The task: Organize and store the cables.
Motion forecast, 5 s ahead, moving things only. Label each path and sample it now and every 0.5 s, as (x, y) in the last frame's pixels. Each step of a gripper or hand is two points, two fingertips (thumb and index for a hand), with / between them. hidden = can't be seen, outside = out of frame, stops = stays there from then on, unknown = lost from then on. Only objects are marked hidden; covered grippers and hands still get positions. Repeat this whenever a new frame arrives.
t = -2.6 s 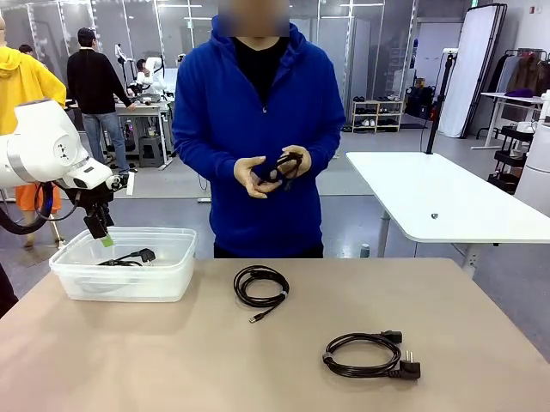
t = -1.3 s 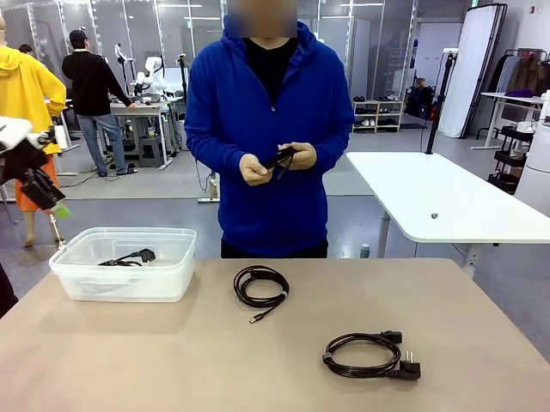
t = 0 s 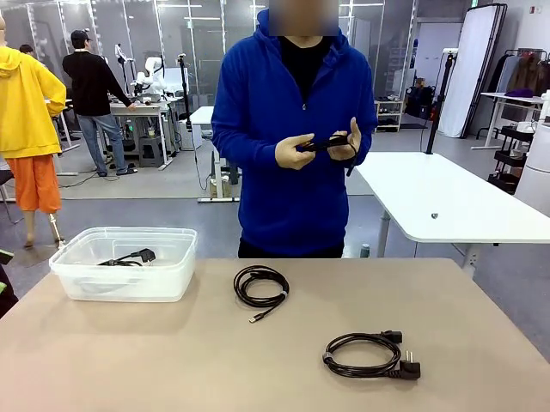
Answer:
thin black coiled cable: (327, 145) (321, 152) (314, 159) (314, 167) (313, 170) (313, 175) (315, 183) (330, 190) (362, 178) (378, 173) (384, 174)
hand on the left: (313, 136)/(314, 154) (309, 148)/(307, 162) (304, 161)/(300, 169) (299, 169)/(304, 176) (296, 174)/(304, 180) (299, 181)/(301, 186) (304, 189)/(307, 194) (329, 199)/(325, 208) (376, 182)/(372, 190) (384, 177)/(377, 184) (391, 174)/(385, 183)
hand on the right: (353, 119)/(333, 136) (341, 134)/(324, 149) (330, 149)/(315, 162) (322, 158)/(314, 171) (320, 160)/(311, 173) (317, 166)/(313, 180) (319, 173)/(321, 186) (332, 178)/(338, 191) (367, 171)/(372, 181) (386, 169)/(383, 181) (389, 168)/(388, 180)
robot's left gripper: outside/(10, 260) outside/(8, 260) outside/(8, 260) outside/(8, 260) outside/(8, 260) outside/(8, 260) outside/(1, 259) (45, 277)/(58, 242) (144, 283)/(155, 249) (210, 309)/(220, 274) (266, 319)/(269, 283)
robot's right gripper: outside outside outside outside (541, 312)/outside (535, 305)/outside outside outside outside stops

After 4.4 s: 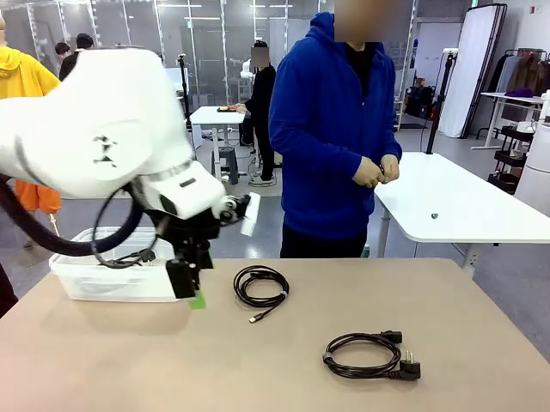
thin black coiled cable: (378, 173) (380, 176) (400, 168) (400, 164) (388, 182) (325, 179) (288, 178) (265, 178) (270, 180) (283, 176) (286, 168)
hand on the left: (383, 179)/(376, 185) (386, 173)/(380, 183) (411, 176)/(406, 183) (437, 215)/(439, 217) (386, 220)/(383, 224) outside outside (271, 164)/(266, 172) outside outside (279, 167)/(280, 175)
hand on the right: (385, 169)/(383, 181) (388, 170)/(382, 183) (396, 158)/(412, 167) (399, 154)/(407, 161) (389, 169)/(400, 179) (331, 176)/(332, 185) outside outside outside outside (292, 163)/(291, 174)
robot's left gripper: (200, 305)/(211, 269) (256, 318)/(261, 282) (296, 329)/(293, 294) (294, 327)/(291, 292) (308, 333)/(304, 297) (325, 331)/(319, 296) (339, 337)/(320, 304) (342, 342)/(311, 312) (340, 343)/(302, 318) (354, 330)/(309, 320) (360, 343)/(315, 338)

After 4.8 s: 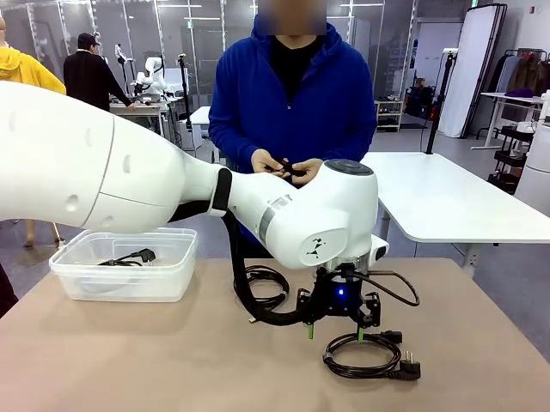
black power cord with plug: (370, 356) (370, 356) (370, 356) (370, 356) (370, 356) (370, 356) (370, 356) (369, 349) (362, 328) (353, 314) (346, 301)
thin black coiled cable: (288, 171) (283, 164) (279, 154) (277, 154) (275, 152) (275, 151) (275, 155) (275, 160) (276, 163) stops
hand on the left: (282, 167)/(282, 174) (274, 167)/(278, 175) (284, 153)/(278, 159) (277, 156)/(275, 161) (275, 153)/(276, 158) (276, 153)/(277, 158) (279, 160)/(278, 165) (278, 165)/(278, 170) (274, 165)/(278, 170) outside outside
hand on the right: (293, 167)/(292, 179) (290, 157)/(290, 167) (287, 145)/(287, 157) (284, 149)/(280, 154) (278, 148)/(279, 154) (277, 146)/(281, 154) (279, 151)/(279, 157) (281, 156)/(276, 161) (283, 158)/(276, 165) outside outside
robot's left gripper: (358, 338)/(313, 333) (358, 345)/(313, 340) (352, 360)/(309, 353) (348, 361)/(306, 353) (341, 363)/(300, 356) (334, 362)/(312, 357) (328, 359)/(328, 359) (333, 356)/(325, 355) (332, 317)/(324, 317) (324, 297)/(316, 296) (324, 301)/(316, 300)

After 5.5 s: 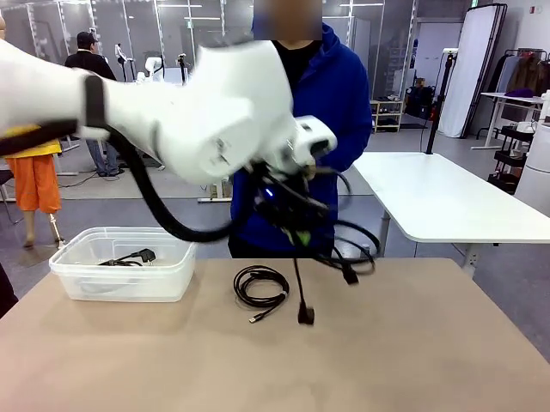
black power cord with plug: (331, 259) (249, 209) (224, 209) (212, 184) (172, 190) (127, 207) (110, 238) (111, 245) (106, 250) (99, 256) (99, 256)
thin black coiled cable: (279, 163) (279, 164) (282, 161) (284, 159) (284, 157) (284, 155) (284, 154) (284, 154) (274, 175) (261, 200) (263, 208)
hand on the left: outside (279, 160)/(281, 167) (280, 154)/(283, 161) (282, 156)/(284, 161) (282, 152)/(283, 158) (280, 148)/(281, 154) (282, 145)/(283, 151) (283, 147)/(284, 153) (270, 170)/(269, 177) (253, 197)/(250, 206) (255, 207)/(251, 218)
hand on the right: outside (281, 157)/(283, 162) (286, 154)/(285, 159) (287, 154)/(286, 160) (287, 152)/(284, 158) (286, 149)/(282, 154) (287, 147)/(283, 153) (288, 147)/(284, 154) (279, 169)/(280, 177) (267, 197)/(274, 204) (270, 201)/(280, 211)
robot's left gripper: (307, 245)/(299, 243) (220, 186)/(213, 184) (196, 187)/(190, 185) (195, 173)/(189, 171) (146, 152)/(141, 150) (107, 184)/(101, 181) (91, 226)/(86, 223) (93, 227)/(83, 223) (105, 231)/(78, 221) stops

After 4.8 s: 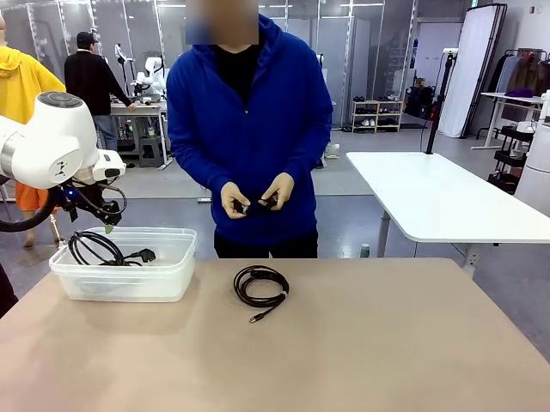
thin black coiled cable: (256, 205) (273, 212) (321, 242) (398, 299) (415, 330) stops
hand on the left: (248, 203)/(244, 215) (266, 212)/(262, 222) (284, 222)/(279, 242) (263, 247)/(261, 253) (250, 246)/(246, 252) (255, 254)/(249, 259) (237, 256)/(232, 264) (231, 255)/(227, 262) (241, 251)/(237, 257) (246, 247)/(243, 254) (248, 245)/(245, 251)
hand on the right: (263, 197)/(272, 209) (281, 206)/(291, 216) (330, 235)/(342, 242) (398, 285)/(410, 283) (412, 305)/(426, 300) (399, 261)/(408, 266) (357, 233)/(354, 237) (340, 223)/(339, 229) (343, 237)/(343, 243) (344, 244)/(344, 250) (343, 246)/(344, 253)
robot's left gripper: (108, 231)/(76, 219) (109, 231)/(77, 220) (109, 231)/(77, 220) (109, 231)/(77, 220) (103, 233)/(74, 219) (52, 237)/(37, 225) (20, 254)/(8, 240) outside stops

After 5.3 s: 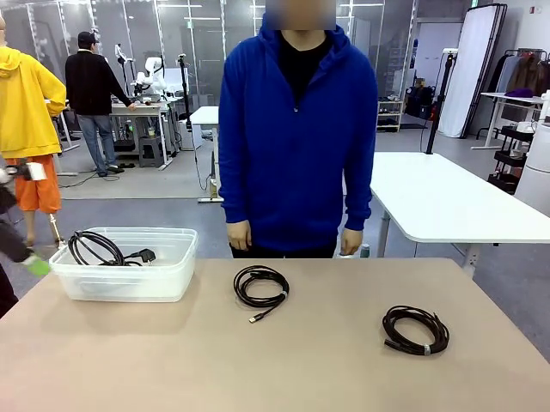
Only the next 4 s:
hand on the left: (249, 243)/(246, 250) (232, 245)/(228, 252) (215, 248)/(211, 254) (222, 247)/(218, 253) stops
hand on the right: (343, 248)/(344, 254) (325, 250)/(327, 255) (307, 251)/(310, 257) (312, 251)/(315, 257) (316, 251)/(319, 257) (316, 251)/(319, 257) (314, 251)/(317, 257) stops
robot's left gripper: (47, 273)/(40, 260) (131, 274)/(114, 260) (172, 301)/(148, 283) (174, 301)/(150, 284) (225, 280)/(198, 265) (277, 286)/(245, 273) (296, 295)/(263, 284) (298, 292)/(266, 282) (298, 296)/(267, 287)

